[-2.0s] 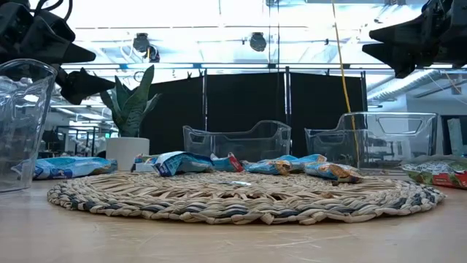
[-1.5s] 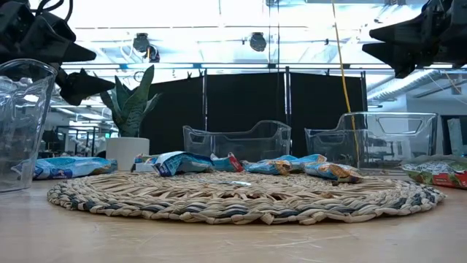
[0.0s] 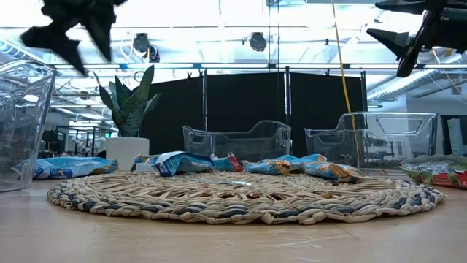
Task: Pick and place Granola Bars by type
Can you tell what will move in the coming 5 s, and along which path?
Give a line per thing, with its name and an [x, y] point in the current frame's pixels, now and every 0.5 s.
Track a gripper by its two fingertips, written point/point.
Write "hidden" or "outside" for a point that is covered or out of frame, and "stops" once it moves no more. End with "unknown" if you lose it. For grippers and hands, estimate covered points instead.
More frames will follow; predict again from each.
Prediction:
light blue and orange granola bar: [86, 165] [86, 165] [87, 165] [93, 162] [122, 136] [193, 61] [254, 9] [292, 15] [318, 30] [353, 82] [370, 128]
robot's left gripper: [87, 80]/[110, 68] [55, 117]/[85, 123] [34, 154]/[69, 161] [51, 173]/[82, 176] [87, 160]/[90, 160] [197, 48]/[199, 46] [252, 9]/[254, 7] [297, 7]/[298, 5] [283, 30]/[294, 11] [249, 98]/[262, 86] [255, 153]/[268, 145]
robot's right gripper: [375, 18]/[368, 40] [378, 13]/[369, 36] [380, 9]/[370, 32] [380, 7]/[371, 30] [382, 3]/[372, 26] outside/[355, 13] outside/[316, 4] outside/[296, 4] outside [335, 77]/[335, 77] [341, 112]/[342, 112]

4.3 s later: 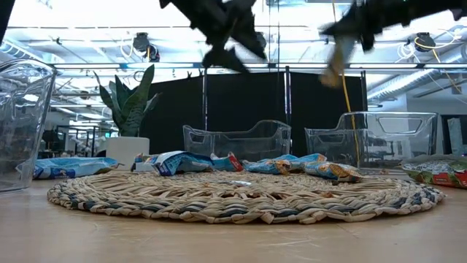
light blue and orange granola bar: [339, 58] [374, 118] [365, 143] [377, 166] stops
light blue and orange granola bar: [267, 167] [267, 167] [267, 167] [267, 167] [267, 167] [273, 83] [281, 29] [286, 16] [289, 12] [291, 15] [322, 62]
robot's left gripper: [251, 77]/[265, 62] [254, 137]/[266, 128] [263, 146]/[264, 147] [278, 150]/[262, 163] [276, 162]/[270, 167] [279, 85]/[279, 85] [288, 14]/[288, 14] outside outside outside [270, 49]/[280, 33]
robot's right gripper: [321, 36]/[321, 36] [342, 106]/[342, 106] [334, 103]/[337, 106] [324, 88]/[327, 95] [315, 72]/[318, 80] [317, 61]/[319, 69] [310, 34]/[311, 49] [301, 18]/[303, 36] [284, 18]/[286, 36] [272, 9]/[272, 10] [324, 71]/[324, 71]

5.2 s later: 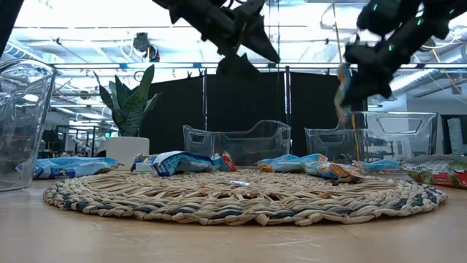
light blue and orange granola bar: [342, 92] [336, 114] [345, 137] [346, 155] [346, 164] [346, 164] [346, 164] [346, 164] [345, 163] [342, 162] [340, 163]
robot's left gripper: [266, 78]/[279, 59] [276, 101]/[291, 79] [282, 92]/[296, 67] [284, 90]/[297, 63] [286, 84]/[275, 90] [306, 120]/[285, 146] [241, 72]/[252, 73] [179, 54]/[195, 42] [138, 43]/[155, 34] [138, 38]/[154, 27] [139, 38]/[155, 27]
robot's right gripper: [343, 106]/[344, 106] [337, 127]/[337, 127] [344, 136]/[345, 137] [336, 128]/[344, 137] [315, 23]/[312, 42] outside/[323, 4] [317, 7]/[313, 28] [279, 92]/[284, 103] [285, 150]/[292, 151] [281, 158]/[287, 158] [282, 142]/[288, 143]

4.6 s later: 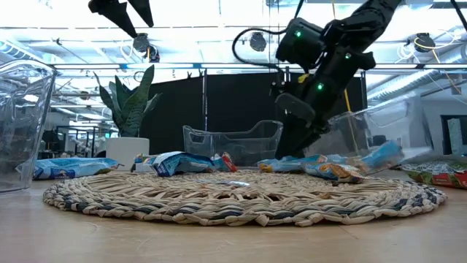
light blue and orange granola bar: [378, 157] [375, 160] [372, 163] [370, 166] [373, 166] [373, 166] [373, 166] [373, 166] [373, 166] [376, 166] [379, 167]
light blue and orange granola bar: [293, 164] [294, 164] [296, 164] [298, 164] [299, 164] [299, 164] [299, 164] [299, 164] [299, 164] [300, 164] [302, 160]
clear plastic bin: [371, 137] [369, 139] [368, 141] [368, 143] [371, 143] [371, 143] [371, 143] [371, 143] [371, 143] [374, 143] [378, 144]
robot's left gripper: [138, 38]/[154, 27] [141, 37]/[156, 26] [141, 37]/[156, 27] [141, 37]/[155, 25] [141, 37]/[154, 25] [148, 34]/[162, 22] stops
robot's right gripper: [279, 161]/[285, 161] [283, 140]/[290, 142] [263, 136]/[269, 138] [277, 171]/[284, 171] [287, 157]/[287, 157] [276, 121]/[278, 123] [226, 73]/[232, 90] [243, 119]/[256, 129] [272, 153]/[286, 153] [283, 171]/[295, 168] [290, 177]/[298, 175]

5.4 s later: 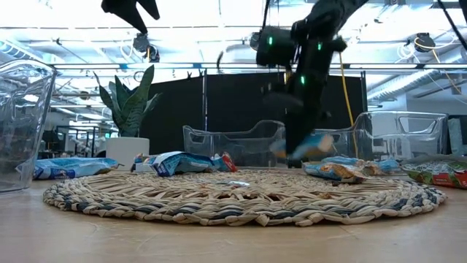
light blue and orange granola bar: [302, 146] [346, 121] [373, 143] [374, 156] stops
light blue and orange granola bar: [334, 172] [334, 172] [334, 172] [334, 172] [334, 172] [341, 169] [348, 164] [353, 149] [358, 134] [362, 140] [363, 161]
robot's left gripper: [149, 34]/[160, 20] [149, 38]/[161, 26] [148, 40]/[162, 25] [149, 45]/[166, 29] [157, 60]/[176, 49] [157, 62]/[175, 50] [157, 61]/[173, 49] [158, 61]/[173, 49] [159, 62]/[175, 49] [159, 63]/[174, 51] [166, 87]/[191, 74]
robot's right gripper: [291, 156]/[291, 156] [346, 106]/[346, 106] [364, 150]/[369, 148] [330, 73]/[326, 79] [333, 63]/[298, 59] [354, 161]/[309, 155] [352, 188]/[327, 183] [293, 82]/[292, 82] [338, 114]/[338, 114] [348, 133]/[351, 132] [350, 127]/[354, 127]

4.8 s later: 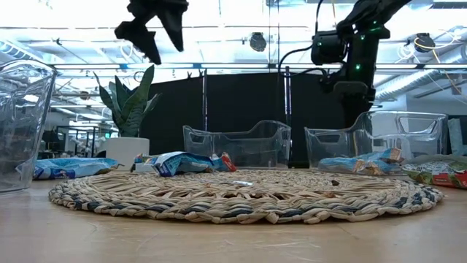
dark blue snack bar: [184, 163] [184, 163] [184, 163] [206, 103] [213, 110] [216, 137] [218, 161] stops
teal and red snack bar: [223, 162] [223, 162] [223, 162] [223, 162] [223, 162] [223, 162] [223, 162] [223, 162] [223, 162] [215, 162] [209, 162]
round woven placemat: [246, 196] [246, 196] [246, 196] [246, 196] [246, 196] [246, 196] [246, 196] [246, 196] [246, 196] [228, 194] [215, 193]
robot's left gripper: [161, 65]/[182, 51] [164, 132]/[194, 126] [166, 168]/[200, 168] [199, 128]/[202, 127] [218, 66]/[219, 66] [223, 128]/[223, 128] [215, 136]/[225, 136] [188, 107]/[202, 107] [152, 135]/[168, 145] [138, 158]/[151, 171] [150, 146]/[151, 147]
robot's right gripper: [351, 132]/[356, 131] [341, 107]/[345, 108] [337, 88]/[341, 89] [329, 76]/[334, 78] [324, 71]/[331, 76] [308, 55]/[315, 64] [304, 48]/[310, 57] [304, 48]/[309, 56] [305, 48]/[308, 55] stops

